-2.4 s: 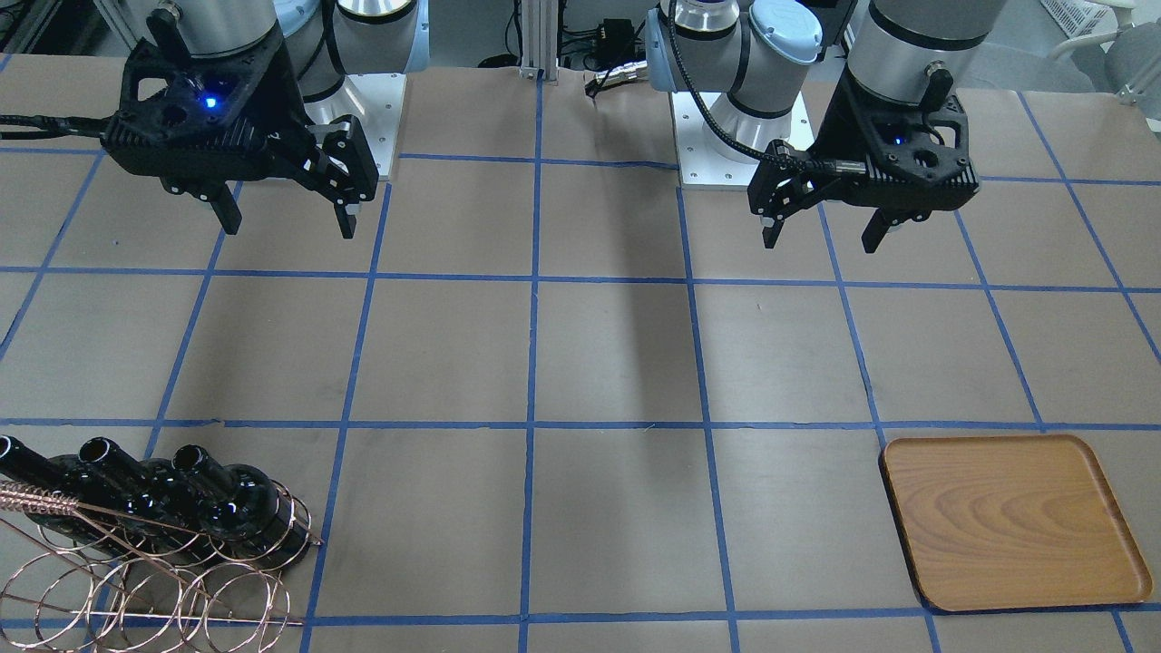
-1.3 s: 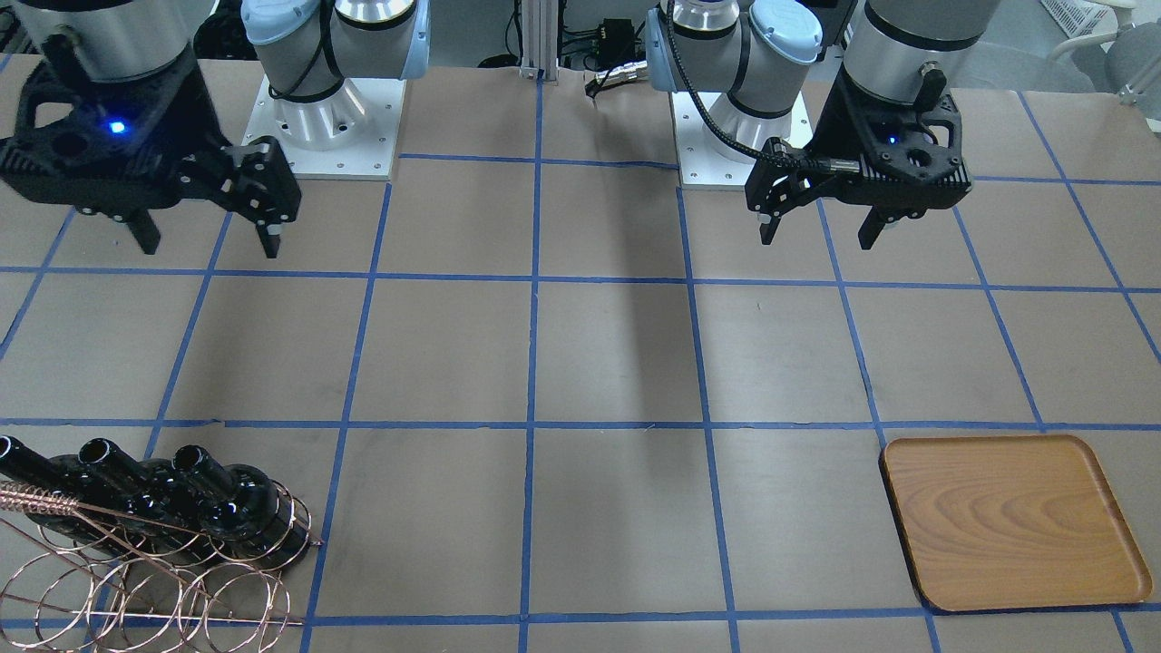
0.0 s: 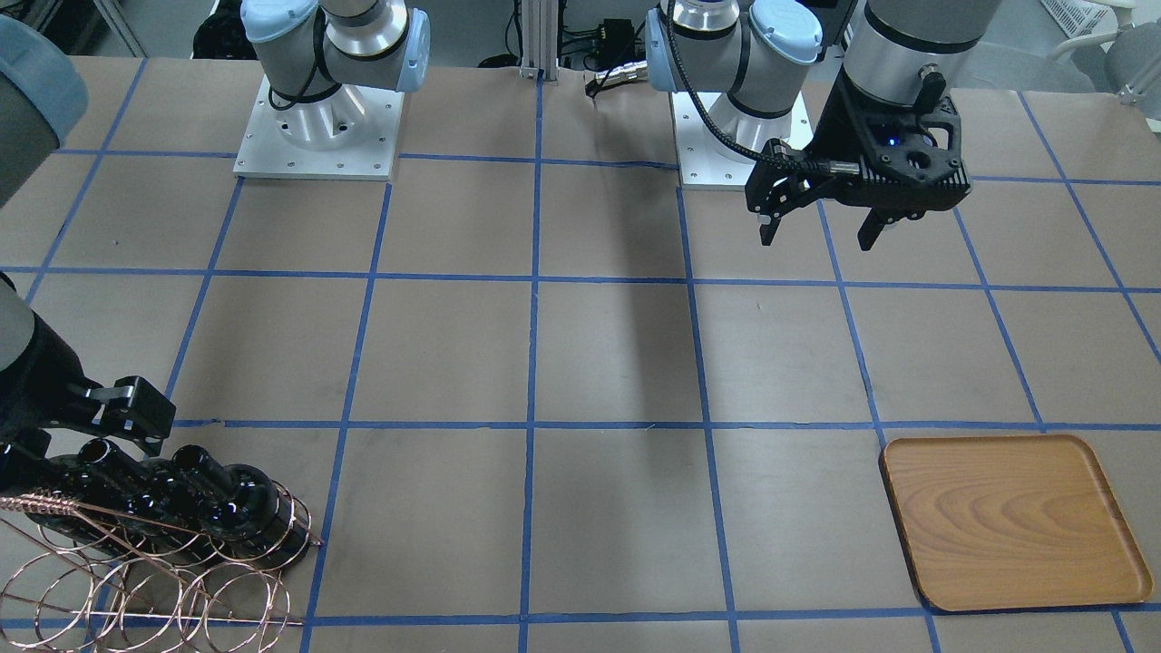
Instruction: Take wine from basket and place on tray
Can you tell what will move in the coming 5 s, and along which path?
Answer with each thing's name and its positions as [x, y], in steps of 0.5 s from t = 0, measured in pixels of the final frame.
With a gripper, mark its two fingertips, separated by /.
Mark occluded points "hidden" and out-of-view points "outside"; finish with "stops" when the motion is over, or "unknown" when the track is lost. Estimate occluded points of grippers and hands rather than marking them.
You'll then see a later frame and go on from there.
dark wine bottle: [160, 497] [160, 497] [160, 497] [160, 497] [185, 438] [212, 375] [274, 330] [383, 314] [492, 297] [542, 293] [551, 293]
robot's left gripper: [857, 245]/[767, 242] [856, 246]/[766, 242] [857, 246]/[767, 243] [857, 248]/[767, 244] [858, 249]/[767, 245] [865, 250]/[774, 248] [951, 265]/[863, 269] [1021, 268]/[933, 272] [1052, 272]/[965, 275] [1061, 272]/[975, 276] [1063, 271]/[977, 276]
robot's right gripper: [147, 449]/[39, 450] [141, 463]/[47, 464] [132, 472]/[89, 473] [117, 469]/[80, 469] [47, 404]/[2, 403] [99, 293]/[57, 290] [272, 291]/[237, 286] [427, 265]/[396, 258] [526, 243]/[500, 235] [555, 249]/[530, 241] [563, 246]/[538, 238]

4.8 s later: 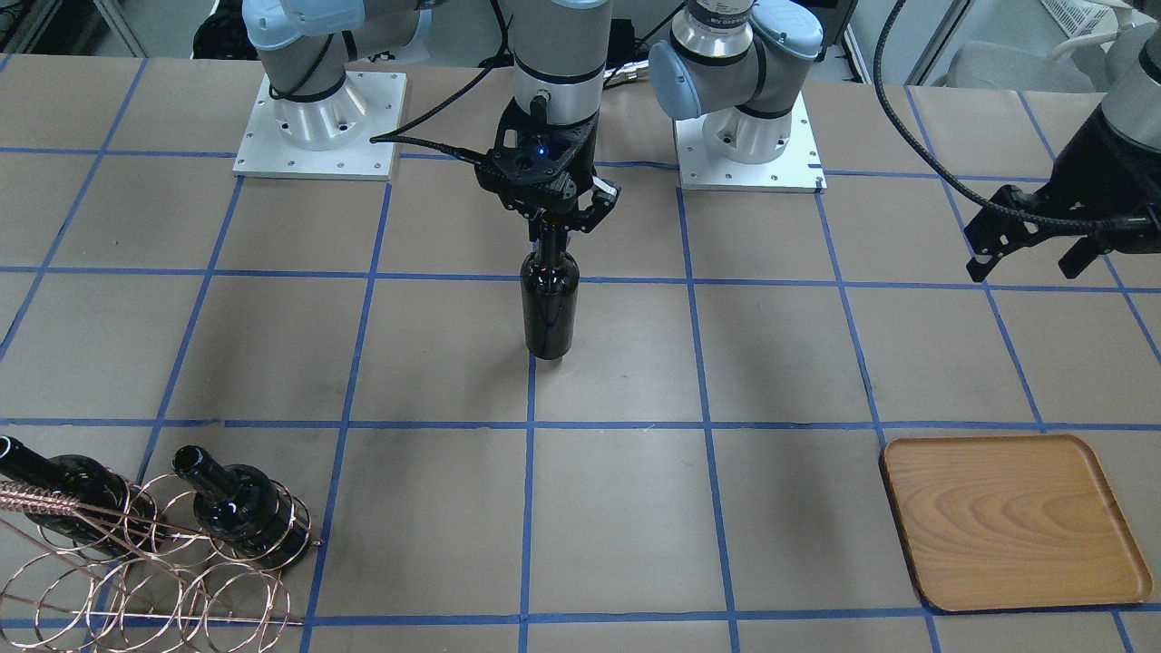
robot's left gripper: [1062, 272]/[976, 276] [1062, 271]/[976, 276] [1061, 270]/[975, 275] [1059, 270]/[973, 275] [1053, 272]/[967, 275] [1043, 270]/[958, 272] [1016, 277]/[932, 276] [907, 263]/[819, 259] [758, 230]/[671, 223] [660, 208]/[579, 202] [614, 218]/[536, 209]
robot's right gripper: [563, 247]/[537, 240] [564, 245]/[539, 237] [571, 233]/[546, 226] [572, 231]/[547, 223] [584, 231]/[535, 217] [593, 228]/[519, 210] [505, 234]/[421, 221] [362, 207]/[266, 195] [336, 223]/[234, 213] [333, 241]/[228, 234] [331, 247]/[223, 242]

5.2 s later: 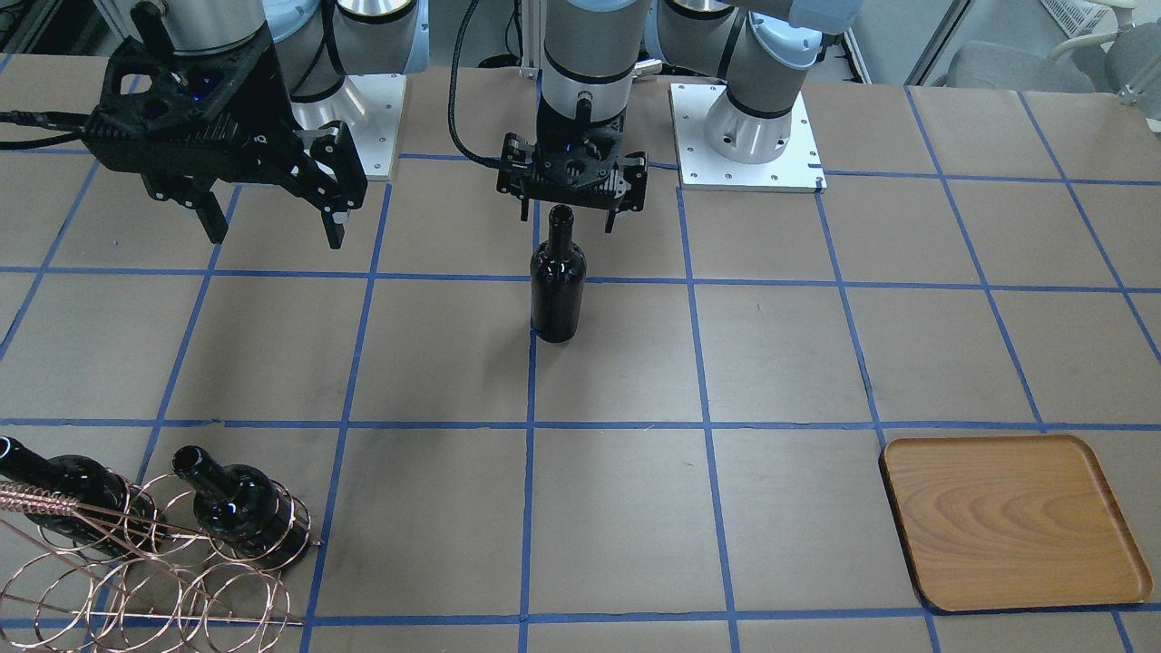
dark wine bottle: [557, 283] [557, 283] [557, 283] [560, 286] [588, 301] [730, 344] [873, 387] [989, 429] [1038, 468] [1069, 495] [1067, 499]
robot's left gripper: [604, 230]/[528, 220] [596, 250]/[526, 240] [580, 251]/[541, 246] [578, 254]/[554, 251] [597, 265]/[572, 260] [746, 310]/[717, 304] [968, 364]/[937, 360] [1116, 430]/[1084, 426] [1151, 462]/[1120, 458] [1148, 472]/[1118, 469] [1146, 475]/[1116, 472]
robot's right gripper: [331, 247]/[223, 242] [329, 245]/[220, 239] [328, 240]/[219, 235] [331, 247]/[222, 241] [344, 251]/[240, 247] [345, 254]/[243, 249] [338, 225]/[232, 220] [339, 221]/[233, 217] [342, 227]/[238, 223] stops

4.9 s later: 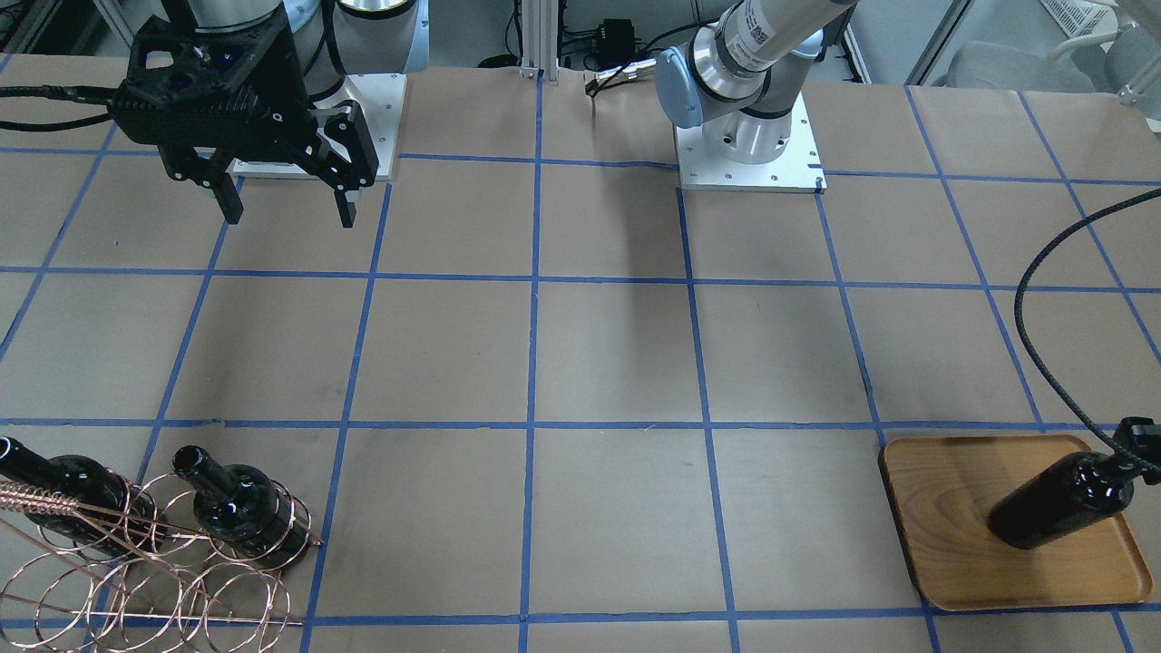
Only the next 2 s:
robot's left gripper: [1146, 475]/[1117, 471] outside/[1114, 459] outside/[1095, 378] [1020, 314]/[919, 320] [872, 262]/[773, 260]

